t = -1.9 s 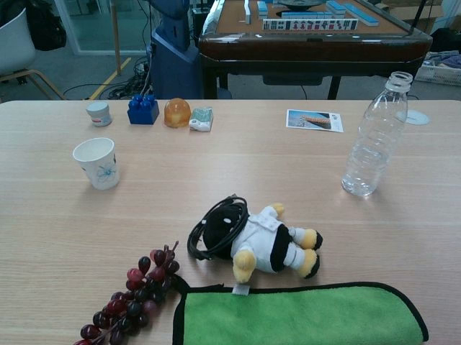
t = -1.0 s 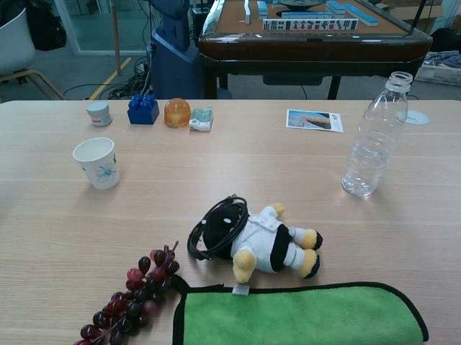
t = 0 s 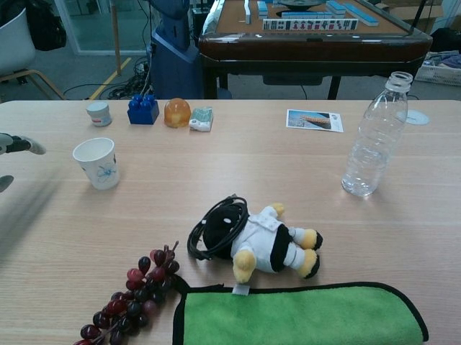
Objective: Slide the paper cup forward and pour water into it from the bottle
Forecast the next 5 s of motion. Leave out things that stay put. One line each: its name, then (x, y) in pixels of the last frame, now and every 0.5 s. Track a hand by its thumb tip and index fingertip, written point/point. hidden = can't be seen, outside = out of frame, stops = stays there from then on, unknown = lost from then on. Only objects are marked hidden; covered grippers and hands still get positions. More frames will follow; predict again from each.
white paper cup: (97, 163) (100, 163) (112, 162) (139, 161) (166, 158) (179, 154) (192, 153) (207, 151) (215, 151) stops
left robot hand: (13, 178)/(45, 151) (37, 178)/(67, 153) (62, 177)/(90, 153) (91, 180)/(119, 156) (120, 180)/(147, 157) (135, 176)/(161, 153) (150, 176)/(175, 153) (165, 176)/(190, 153) (166, 175)/(192, 152) (148, 163)/(173, 141) (159, 165)/(183, 142)

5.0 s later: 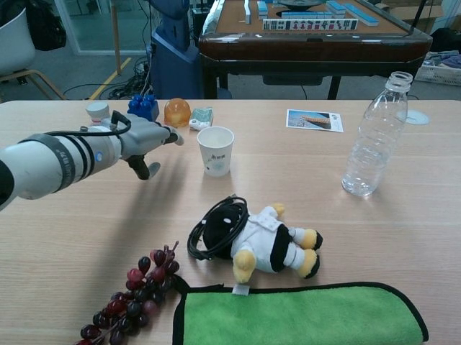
white paper cup: (215, 151) (215, 151) (223, 151) (238, 151) (244, 151) stops
left robot hand: (159, 165)/(183, 142) (174, 168)/(198, 147) (181, 172)/(206, 151) (198, 177)/(222, 155) (199, 176)/(224, 154) (161, 163)/(191, 139) (84, 158)/(121, 113) outside outside outside outside

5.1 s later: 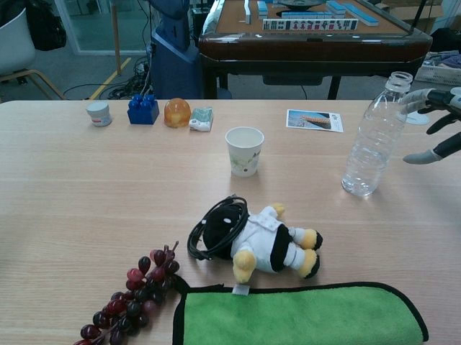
clear plastic water bottle: (376, 137) (376, 137) (375, 137) (366, 139) (359, 138) (354, 117) (343, 102) (330, 103) (312, 108) (303, 108) (299, 107)
right robot hand: (404, 159)/(398, 102) (386, 162)/(381, 112) (370, 168)/(364, 122) (357, 170)/(352, 128) (348, 166)/(346, 129) (344, 146)/(341, 108) (337, 132)/(331, 91) (329, 130)/(319, 90) (316, 132)/(302, 94) (311, 129)/(291, 93) (311, 127)/(287, 92)

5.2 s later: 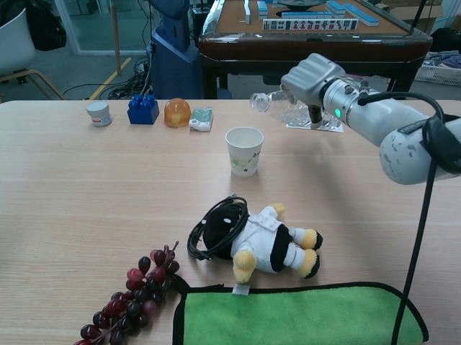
clear plastic water bottle: (297, 107) (297, 108) (299, 106) (300, 105) (298, 103) (297, 102) (298, 102) (296, 110) (293, 110) (305, 112) (325, 122)
right robot hand: (311, 127)/(285, 93) (316, 123)/(285, 94) (320, 119)/(287, 92) (321, 115)/(288, 90) (319, 112)/(286, 89) (318, 111)/(285, 88) (319, 113)/(286, 88) (312, 128)/(285, 95) (297, 134)/(285, 95) (299, 140)/(297, 101) (313, 151)/(314, 115)

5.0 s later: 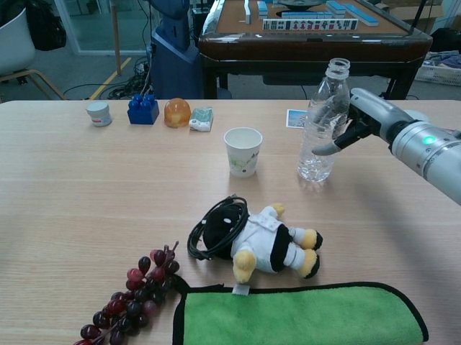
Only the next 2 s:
clear plastic water bottle: (325, 122) (327, 134) stops
right robot hand: (313, 151)/(314, 115) (317, 164)/(316, 128) (333, 162)/(326, 109) (406, 145)/(389, 78) outside

